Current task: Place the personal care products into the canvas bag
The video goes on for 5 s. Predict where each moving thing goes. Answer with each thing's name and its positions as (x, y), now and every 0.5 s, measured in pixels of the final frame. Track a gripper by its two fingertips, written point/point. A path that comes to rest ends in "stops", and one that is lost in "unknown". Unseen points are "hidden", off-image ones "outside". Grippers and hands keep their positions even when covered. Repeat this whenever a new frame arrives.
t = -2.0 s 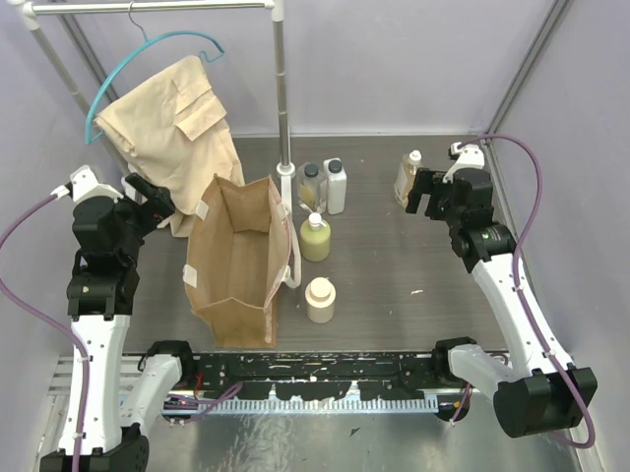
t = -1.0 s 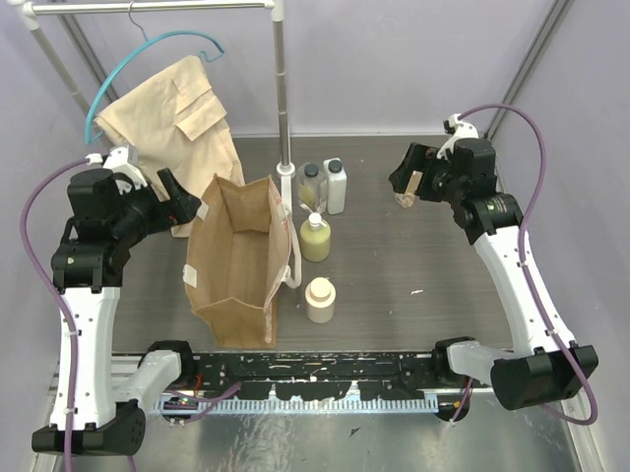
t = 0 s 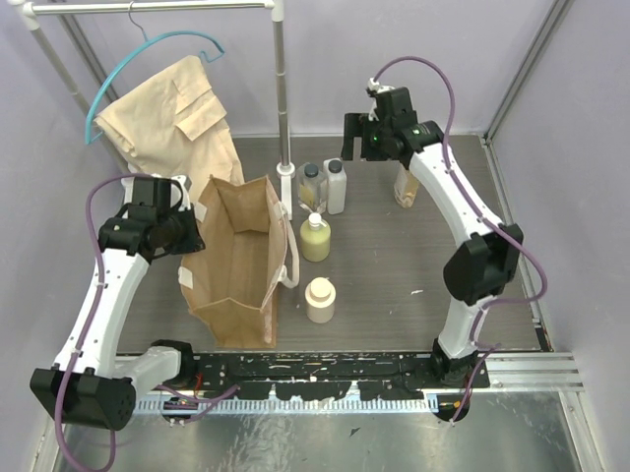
tan canvas bag: (237, 262) (238, 263) (238, 263) (238, 263) (238, 263) (238, 263) (240, 262) (244, 260) (249, 259) stops
white bottle with dark cap: (335, 186) (335, 186) (335, 185) (338, 183) (352, 146) (286, 161) (251, 210) (255, 220) (253, 229) stops
left gripper: (205, 246)/(198, 249) (204, 250)/(198, 253) (205, 250)/(199, 253) (207, 249)/(201, 252) (209, 248)/(203, 251) (209, 248)/(203, 251) (212, 248)/(206, 251) (214, 249)/(208, 252) stops
right gripper: (346, 159)/(379, 160) (326, 176)/(356, 172) (323, 178)/(349, 173) (328, 178)/(348, 173) (343, 146)/(368, 141) (287, 155)/(307, 170) (242, 209)/(266, 211) (245, 224)/(265, 213) (242, 233)/(263, 223) (241, 238)/(265, 225) (241, 232)/(274, 216)

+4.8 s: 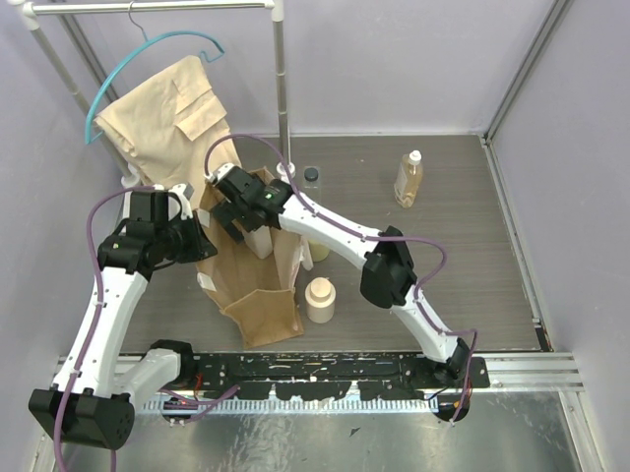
clear bottle with dark cap: (311, 194) hidden (311, 194) (311, 194) (311, 194) (312, 194) (318, 197) (314, 180) (275, 203) (243, 219) (235, 224)
right gripper: (238, 241)/(271, 224) (248, 213)/(279, 200) (275, 184)/(309, 179) (289, 178)/(322, 175) (296, 186)/(322, 182) (300, 187)/(323, 183) (304, 192)/(328, 187) (303, 181)/(330, 175) (273, 212)/(295, 204) (239, 228)/(260, 217) (225, 233)/(247, 223)

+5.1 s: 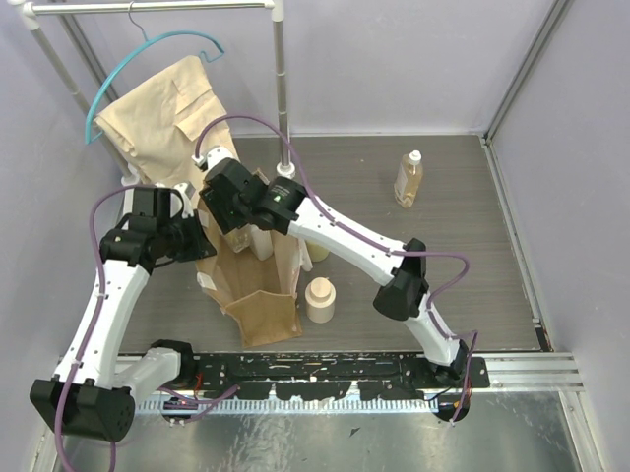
clear bottle with dark cap: (234, 224) (238, 230) (240, 236) stops
right gripper: (223, 233)/(245, 224) (225, 237)/(247, 227) (225, 242)/(248, 231) (218, 234)/(257, 220) (230, 216)/(267, 205) (354, 151)/(403, 149) (395, 153)/(430, 152) (388, 168)/(427, 166) (393, 173)/(424, 170) (398, 175)/(422, 172) (401, 175)/(425, 173)

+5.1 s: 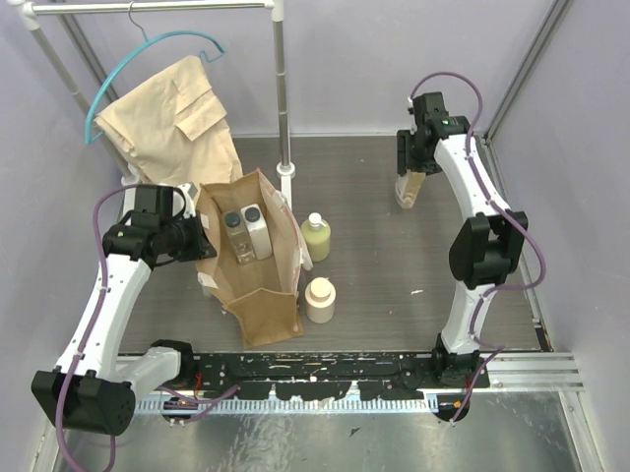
amber bottle with white cap: (411, 180) (330, 164) (285, 210) (274, 231) (273, 247) (272, 258) (270, 261) stops
right gripper: (402, 175)/(426, 173) (328, 174)/(351, 171) (287, 214)/(309, 212) (270, 236)/(292, 231) (261, 250)/(285, 242) (255, 260)/(281, 248) (250, 261)/(285, 247) (255, 250)/(295, 237) (287, 249)/(329, 240) (322, 275)/(367, 266) (322, 290)/(363, 281)

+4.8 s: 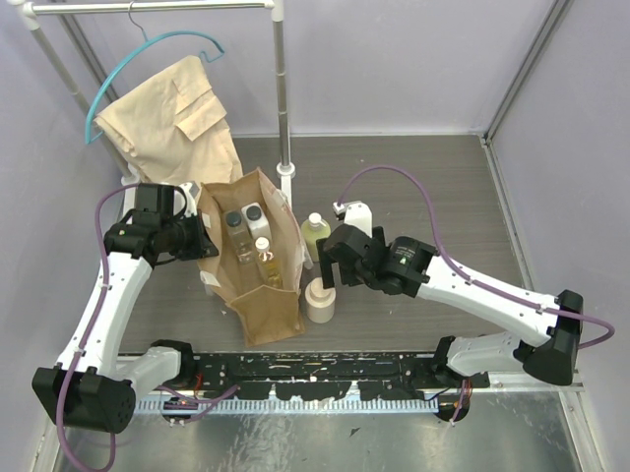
round beige bottle: (320, 300) (320, 300) (321, 300) (322, 301) (324, 301) (338, 244) (319, 205) (265, 216) (243, 240) (242, 251) (248, 255)
right gripper: (328, 287)/(370, 278) (312, 295)/(353, 286) (311, 298)/(348, 290) (310, 302)/(344, 294) (310, 306)/(341, 297) (324, 256)/(356, 249) (307, 220)/(339, 212) (256, 227)/(286, 216) (234, 247)/(262, 234) (227, 257)/(257, 244) (231, 262)/(262, 248)

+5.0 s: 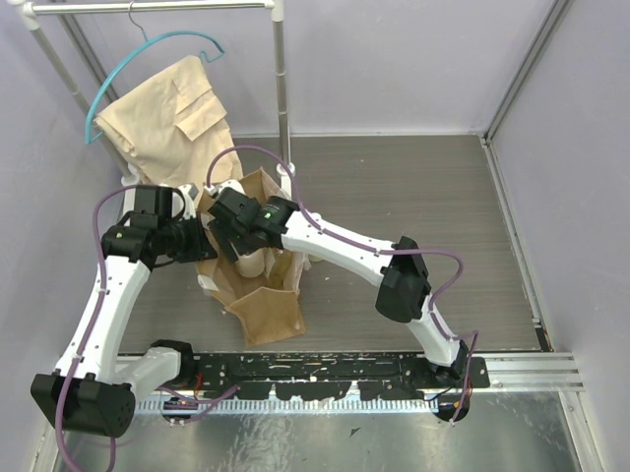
green pump bottle: (315, 238) (315, 238) (315, 238) (315, 238) (315, 238) (315, 238) (316, 238) (316, 238) (316, 238) (321, 236) (321, 219)
right gripper: (231, 262)/(262, 248) (232, 264)/(264, 250) (233, 267)/(267, 250) (240, 254)/(279, 238) (285, 234)/(323, 223) (313, 211)/(351, 205) (308, 216)/(345, 211) (301, 225)/(336, 219) (302, 231)/(333, 225) (304, 233)/(335, 224) (303, 219)/(335, 209)

